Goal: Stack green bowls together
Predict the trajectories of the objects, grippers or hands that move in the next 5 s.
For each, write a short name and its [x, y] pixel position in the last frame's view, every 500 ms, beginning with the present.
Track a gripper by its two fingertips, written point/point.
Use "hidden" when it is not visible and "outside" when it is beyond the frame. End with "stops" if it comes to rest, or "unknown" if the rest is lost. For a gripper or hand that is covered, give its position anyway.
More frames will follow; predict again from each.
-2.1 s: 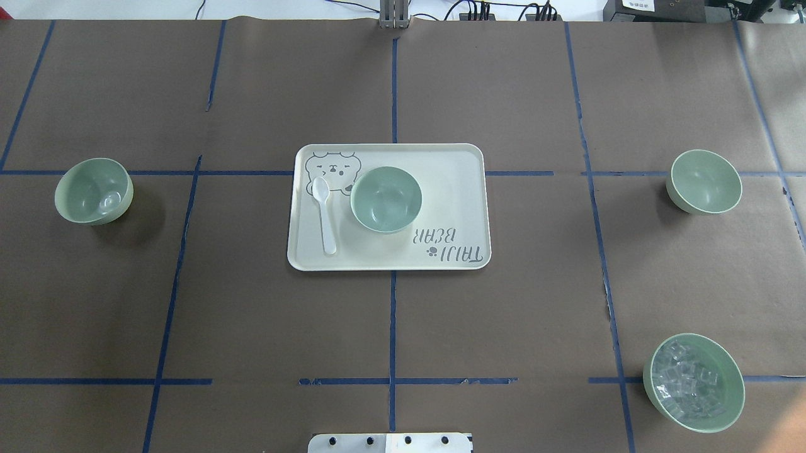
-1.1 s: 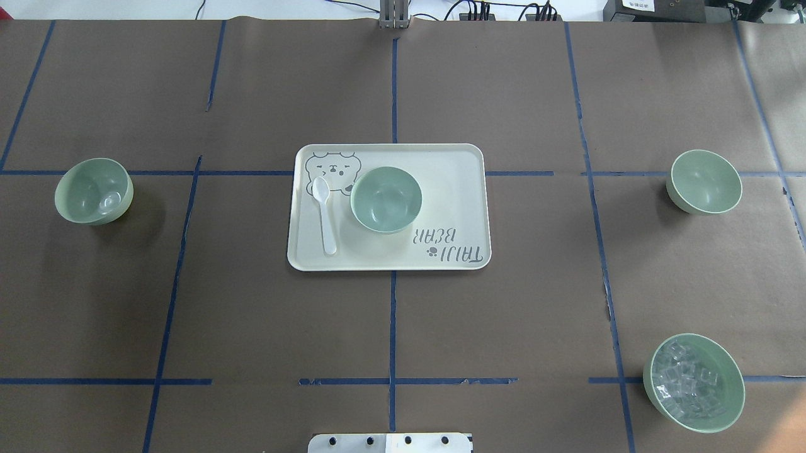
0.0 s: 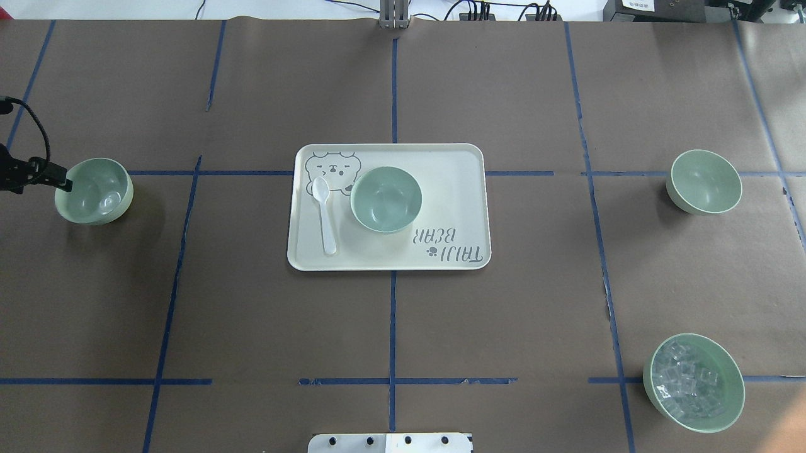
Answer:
empty green bowl: [94, 191] [94, 193] [93, 195] [96, 172] [101, 139] [143, 92] [194, 93] [233, 105] [290, 134] [357, 170] [386, 190]
empty green bowl: [704, 182] [704, 182] [704, 182] [704, 182] [704, 182] [704, 182] [704, 182] [704, 182] [695, 164] [681, 138] [667, 118]
robot's left gripper: [25, 189]/[70, 188] [41, 197]/[82, 196] [65, 202]/[76, 202] [65, 191]/[67, 191] [70, 145]/[73, 144] [111, 108]/[114, 107] [170, 115]/[172, 114] [209, 131]/[212, 130] [274, 161]/[277, 159] [329, 194]/[331, 193] [353, 211]/[356, 209]
robot's right gripper: outside outside outside outside [782, 138]/outside [739, 160]/[780, 159] [719, 183]/[759, 180] [721, 188]/[734, 186] [714, 172]/[716, 172] [701, 141]/[703, 142] [688, 126]/[690, 126]

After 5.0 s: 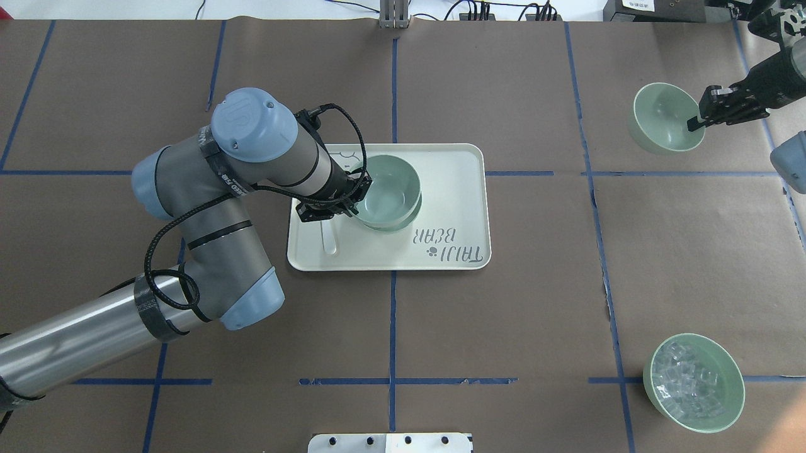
empty green bowl: [667, 118] [665, 116] [665, 116] [654, 106] [592, 110] [524, 116] [462, 141] [400, 168] [382, 172] [387, 190] [387, 190]
robot's left gripper: [352, 211]/[355, 209] [355, 208]/[357, 207] [351, 207]/[361, 201] [328, 196]/[369, 172] [277, 160]/[324, 139] [200, 121]/[252, 107] [155, 108]/[208, 101] [99, 92]/[155, 90] [73, 85]/[130, 85] [69, 83]/[126, 84] [62, 82]/[119, 83]
robot's right gripper: [688, 127]/[690, 127] [687, 124]/[688, 125] [687, 124]/[688, 125] [679, 118]/[681, 119] [619, 112]/[621, 113] [548, 128]/[550, 129] [473, 153]/[476, 154] [428, 176]/[431, 177] [415, 179]/[417, 179] [409, 184]/[431, 187] [423, 160]/[470, 167]

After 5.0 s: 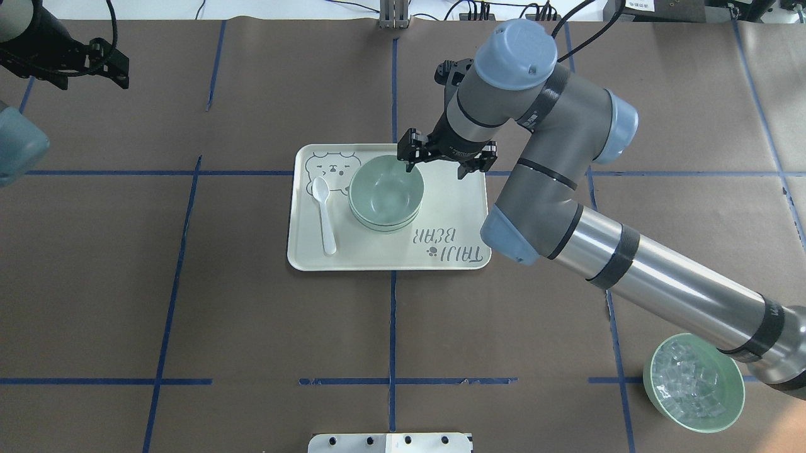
robot's left gripper: [65, 83]/[122, 83] [4, 82]/[61, 86] outside outside outside outside outside stops
robot's right gripper: [418, 164]/[464, 170] [523, 126]/[571, 131] [672, 132]/[714, 126] [797, 154]/outside outside outside outside outside outside stops

